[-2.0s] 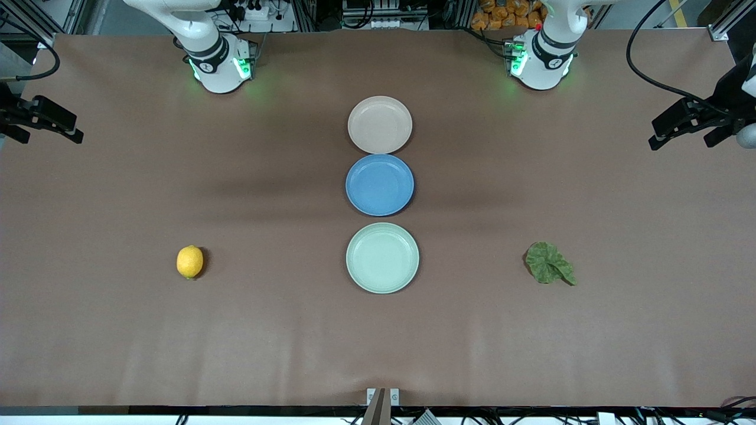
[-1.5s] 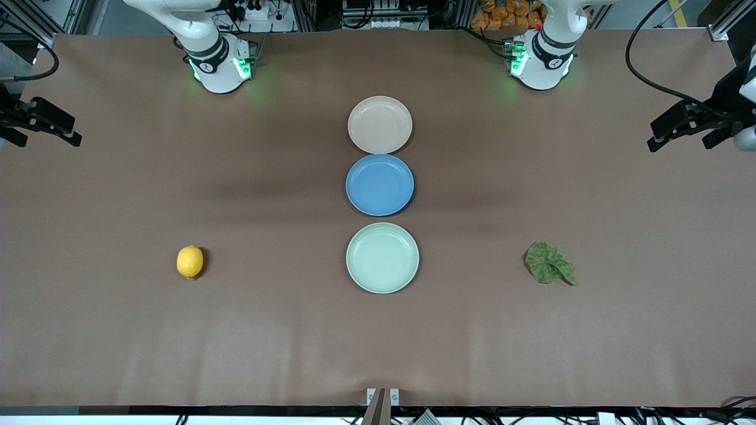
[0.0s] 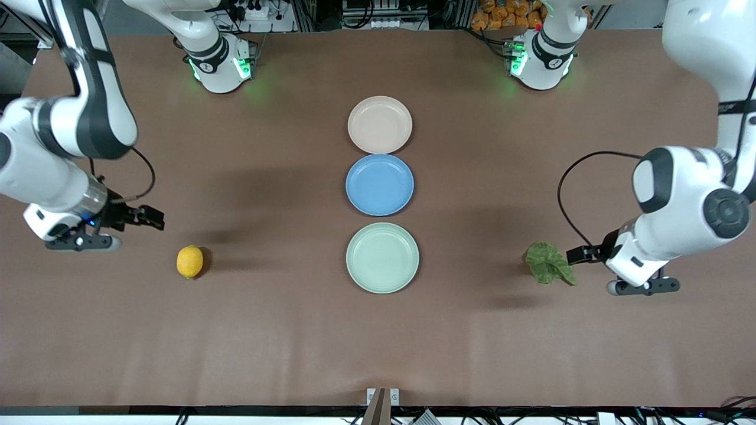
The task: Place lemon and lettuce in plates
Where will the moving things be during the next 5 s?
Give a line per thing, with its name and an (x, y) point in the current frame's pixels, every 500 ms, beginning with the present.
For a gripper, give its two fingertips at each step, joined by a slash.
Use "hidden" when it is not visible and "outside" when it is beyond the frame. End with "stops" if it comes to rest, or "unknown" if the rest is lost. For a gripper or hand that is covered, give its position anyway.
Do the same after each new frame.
yellow lemon: (190, 262) (190, 262) (190, 263) (190, 263) (192, 264) (194, 264) (201, 261) (208, 250) (208, 234) (198, 217) (214, 201)
green lettuce leaf: (549, 263) (549, 263) (549, 263) (549, 263) (551, 265) (554, 269) (561, 259) (521, 251) (467, 248) (415, 245) (382, 243)
robot's left gripper: (571, 262)/(607, 259) (547, 264)/(581, 263) (542, 266)/(573, 265) (544, 266)/(569, 265) (547, 268)/(563, 268) (558, 274)/(560, 274) (573, 263)/(575, 263) (532, 256)/(534, 256) (475, 250)/(477, 250) (423, 246)/(424, 246) (386, 244)/(387, 244)
robot's right gripper: (124, 227)/(160, 226) (156, 242)/(187, 242) (172, 250)/(201, 252) (177, 253)/(205, 255) (186, 257)/(209, 258) (187, 258)/(208, 259) (193, 256)/(214, 256) (203, 244)/(224, 243) (200, 230)/(222, 228) (190, 211)/(212, 209) (200, 194)/(223, 190)

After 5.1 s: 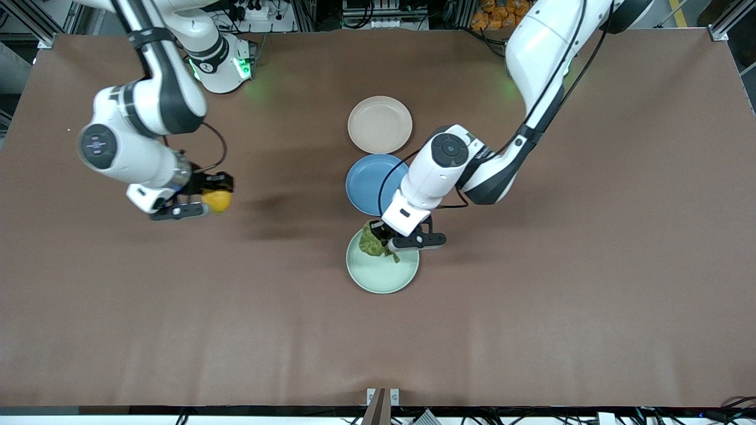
yellow lemon: (216, 198) (274, 177) (301, 158) (328, 141) (357, 126) (373, 114) (372, 124) (371, 133) (368, 134) stops
robot's left gripper: (382, 243)/(384, 243) (380, 243)/(382, 242) (379, 246)/(390, 245) (380, 260)/(409, 255) (405, 266)/(438, 259) (472, 260)/(510, 251) (533, 238)/(575, 229) (582, 218)/(628, 211) (613, 190)/(664, 185) (635, 163)/(687, 157) (648, 133)/(702, 129)
robot's right gripper: (209, 192)/(232, 188) (264, 170)/(288, 167) (290, 153)/(313, 153) (316, 136)/(339, 138) (351, 119)/(372, 123) (366, 103)/(387, 107) (366, 113)/(386, 118) (361, 113)/(389, 121) (339, 148)/(366, 158) (296, 190)/(325, 198) (244, 221)/(275, 225)

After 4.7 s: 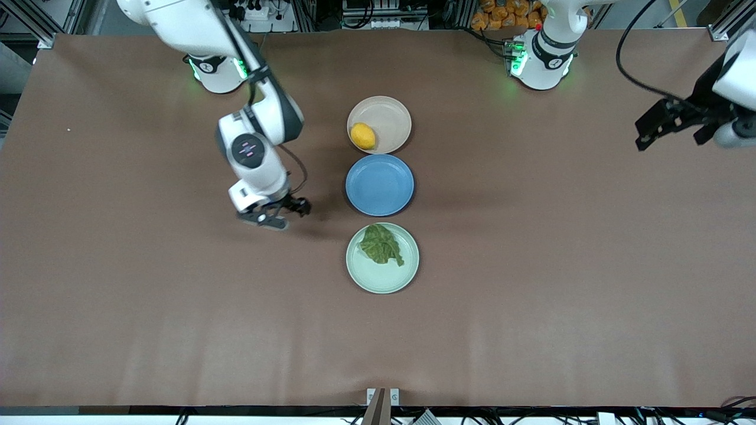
robot's left gripper: (640, 147)/(694, 141) (661, 133)/(716, 129) (661, 129)/(715, 127) (659, 128)/(712, 124) (663, 129)/(716, 124) (665, 130)/(718, 125) (664, 132)/(717, 129) (662, 137)/(714, 134) stops
robot's right gripper: (272, 207)/(301, 214) (223, 228)/(253, 231) (176, 229)/(207, 229) (185, 212)/(216, 209) (193, 199)/(223, 196) (182, 192)/(213, 188) (151, 199)/(185, 197) (114, 190)/(153, 186) (69, 171)/(115, 167) (33, 146)/(84, 141) (31, 149)/(83, 144)

